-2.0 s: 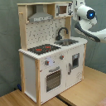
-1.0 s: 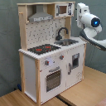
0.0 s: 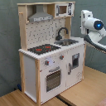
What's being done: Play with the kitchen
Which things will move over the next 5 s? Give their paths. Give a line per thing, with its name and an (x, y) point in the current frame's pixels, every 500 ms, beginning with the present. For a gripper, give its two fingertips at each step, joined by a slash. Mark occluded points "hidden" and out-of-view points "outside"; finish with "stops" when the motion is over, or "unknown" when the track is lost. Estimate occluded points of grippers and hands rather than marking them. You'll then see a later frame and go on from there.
gripper: (81, 17)/(80, 26) (80, 20)/(81, 29) (80, 22)/(81, 31) (78, 24)/(79, 32) (75, 25)/(76, 33) (72, 27)/(74, 34) (70, 30)/(71, 36) (68, 34)/(70, 40) (70, 37)/(71, 42) (70, 38)/(71, 43) (68, 38)/(70, 42)

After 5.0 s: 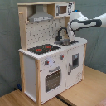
small silver pot: (65, 44) (65, 44) (65, 44) (65, 44) (65, 44) (65, 44) (65, 44) (64, 42) (65, 39) (64, 37) (61, 38)
gripper: (68, 38)/(70, 42) (67, 39)/(68, 43) (66, 41)/(67, 45) (65, 42)/(66, 46) (64, 44)/(65, 48) (64, 45)/(65, 48) (64, 47)/(64, 47) (65, 45)/(65, 45) (65, 41)/(65, 41) (65, 39)/(65, 39) (63, 39)/(63, 39)

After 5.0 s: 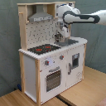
small silver pot: (61, 38) (56, 39) (53, 40) (50, 40) (47, 41) (45, 42) (43, 43) (41, 44) (39, 46) (38, 47) (40, 47)
gripper: (63, 39)/(63, 39) (60, 41)/(60, 41) (57, 42)/(57, 42) (54, 42)/(54, 42) (52, 43)/(52, 43) (50, 44)/(50, 44) (48, 45)/(48, 45) (46, 48)/(46, 48) (43, 48)/(43, 48) (43, 48)/(43, 48) (45, 48)/(45, 48)

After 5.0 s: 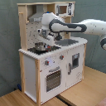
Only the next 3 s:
gripper: (45, 48)/(45, 48) (42, 44)/(48, 47) (45, 38)/(51, 42) (46, 37)/(52, 41) (47, 36)/(55, 41) (48, 33)/(56, 38) (48, 30)/(55, 35)

